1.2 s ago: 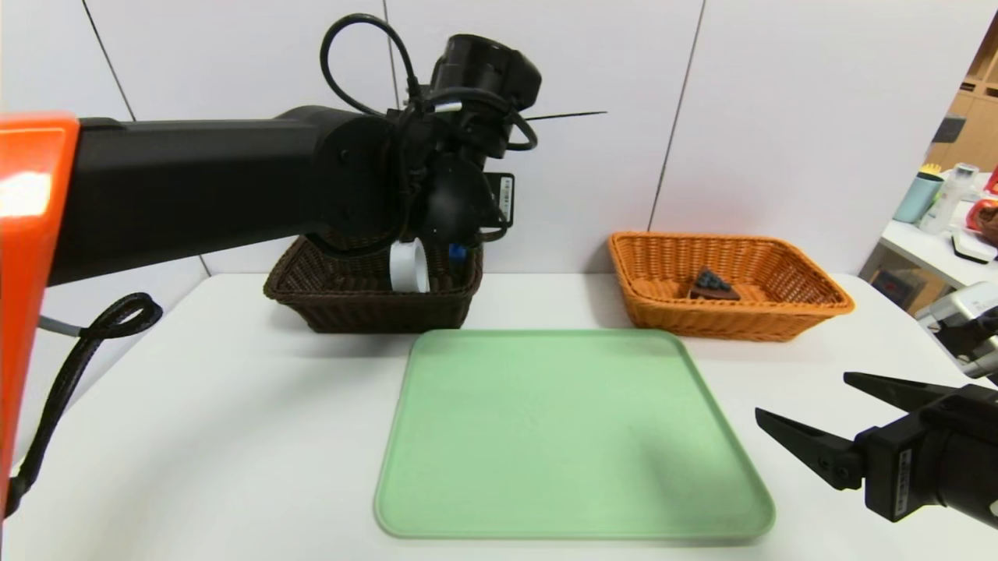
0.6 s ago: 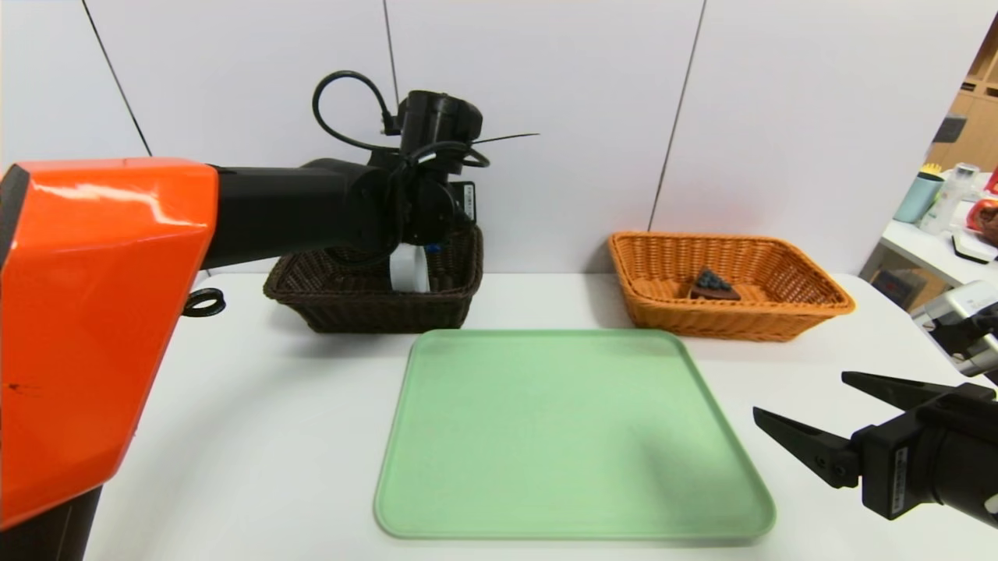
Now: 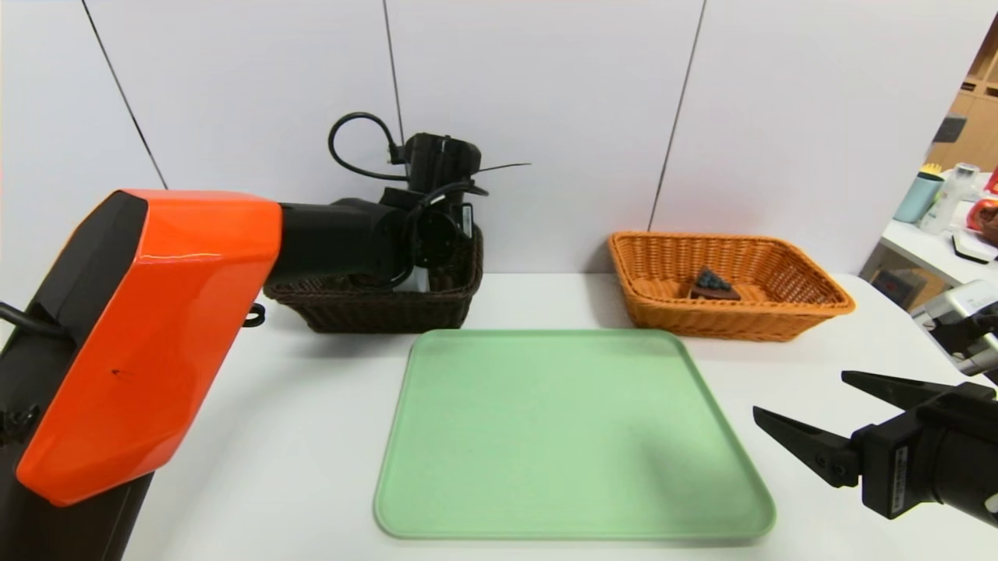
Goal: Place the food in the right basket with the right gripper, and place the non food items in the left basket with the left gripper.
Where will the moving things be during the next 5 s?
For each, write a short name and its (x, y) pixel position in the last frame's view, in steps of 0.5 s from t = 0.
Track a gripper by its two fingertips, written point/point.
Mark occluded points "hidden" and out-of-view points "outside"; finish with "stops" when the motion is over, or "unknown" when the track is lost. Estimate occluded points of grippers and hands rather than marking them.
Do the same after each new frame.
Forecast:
left gripper: (429, 249)/(444, 249) (428, 263)/(444, 263) (427, 267)/(443, 267) (422, 267)/(450, 267) (413, 264)/(456, 264) (404, 260)/(459, 260) (383, 259)/(450, 257) (289, 270)/(367, 260) (195, 280)/(284, 262) (0, 315)/(78, 299) outside
right gripper: (753, 410)/(842, 374) (751, 411)/(840, 373) (749, 409)/(838, 371) (746, 408)/(834, 371) (743, 409)/(831, 372) (743, 411)/(830, 373) (748, 413)/(836, 375) (787, 414)/(885, 381) (826, 415)/(934, 386) (925, 424)/(996, 399) outside

